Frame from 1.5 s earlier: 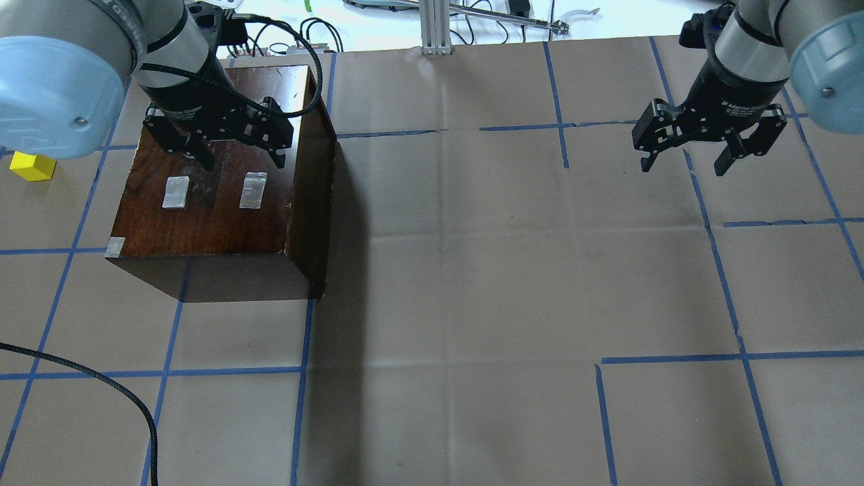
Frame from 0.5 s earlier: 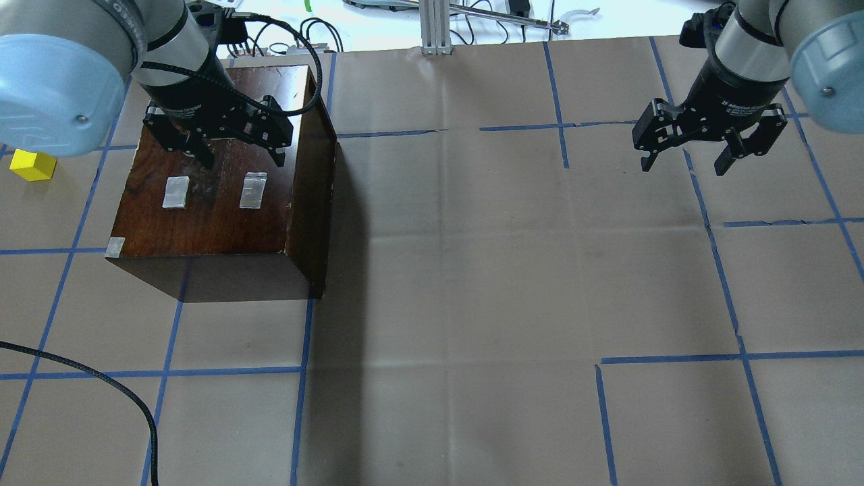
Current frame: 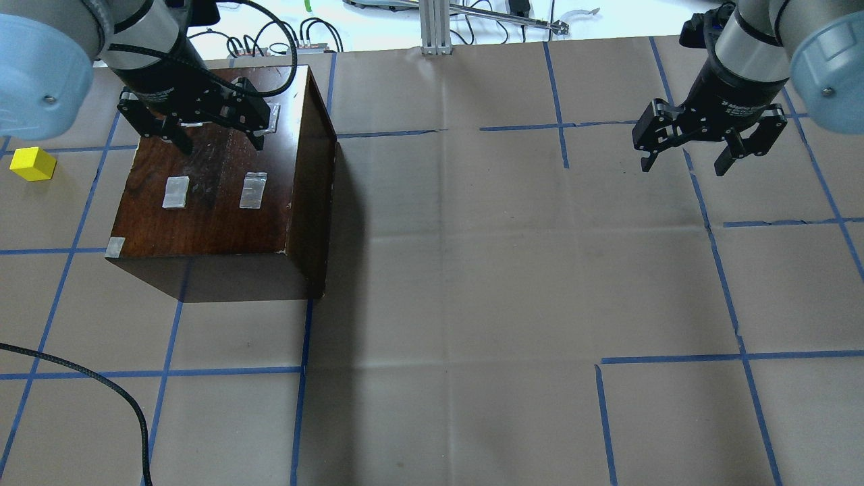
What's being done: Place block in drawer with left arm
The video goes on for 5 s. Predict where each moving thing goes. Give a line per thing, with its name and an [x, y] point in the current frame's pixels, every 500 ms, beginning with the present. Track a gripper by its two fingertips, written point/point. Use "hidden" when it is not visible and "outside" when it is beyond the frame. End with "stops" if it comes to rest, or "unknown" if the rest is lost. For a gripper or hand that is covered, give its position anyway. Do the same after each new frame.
robot's left gripper: [192, 149]/[257, 144] [102, 143]/[165, 132] [48, 132]/[103, 120] [42, 136]/[87, 121] [70, 147]/[108, 130] [90, 159]/[124, 145] [107, 176]/[139, 162] [113, 182]/[145, 169] [117, 186]/[148, 173] stops

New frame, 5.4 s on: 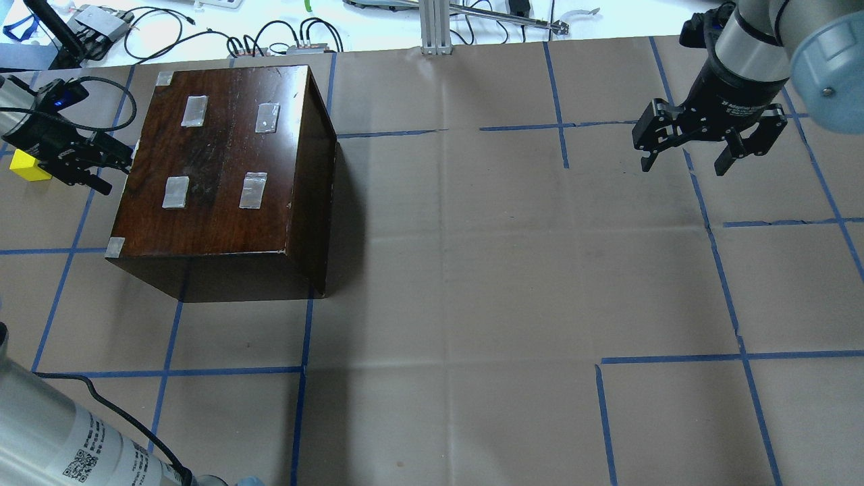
wooden drawer: hidden [157, 182] [137, 183] [120, 184] [112, 184] stops
robot's left gripper: [112, 190]/[144, 178] [83, 196]/[117, 185] [60, 199]/[95, 189] [38, 203]/[74, 194] [23, 201]/[61, 193] outside/[37, 176] outside/[18, 158] outside/[2, 135] outside/[3, 126] outside/[34, 144] [24, 161]/[54, 160]

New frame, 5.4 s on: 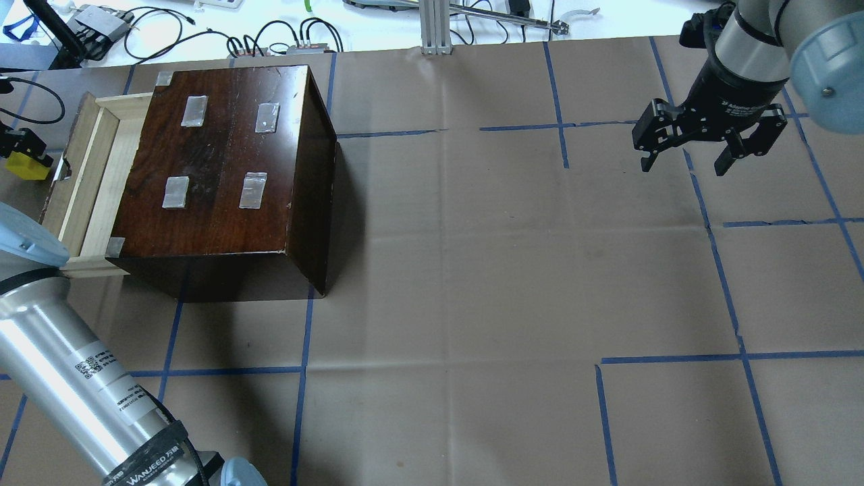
yellow block: [27, 163] hidden hidden hidden [22, 168] [66, 175] [91, 182] [104, 189] stops
robot's left gripper: [27, 163]/[48, 162] outside outside outside [22, 170]/[52, 164] [73, 179]/[104, 173] [92, 184]/[121, 178] [95, 186]/[124, 180] [66, 175]/[119, 166] [51, 173]/[109, 160] [102, 167]/[163, 148]

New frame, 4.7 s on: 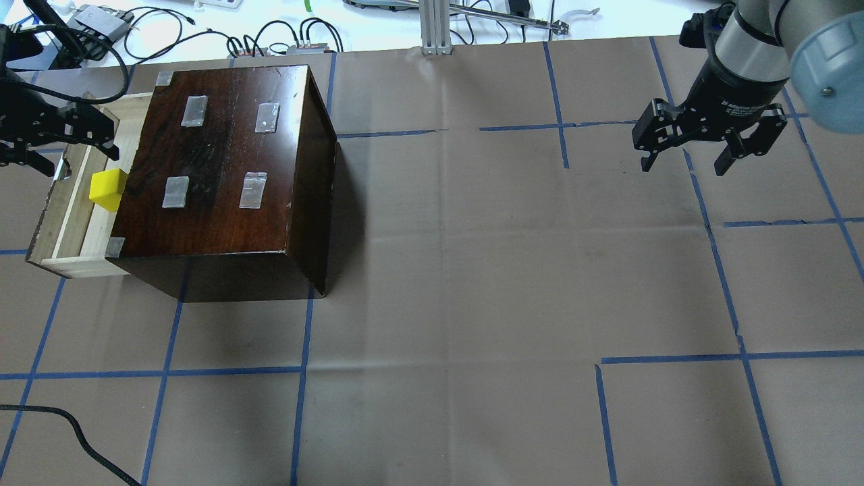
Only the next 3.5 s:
robot's left gripper: [60, 171]/[119, 155] [127, 168]/[189, 148] [196, 180]/[260, 164] [211, 182]/[277, 174] [214, 182]/[280, 177] stops

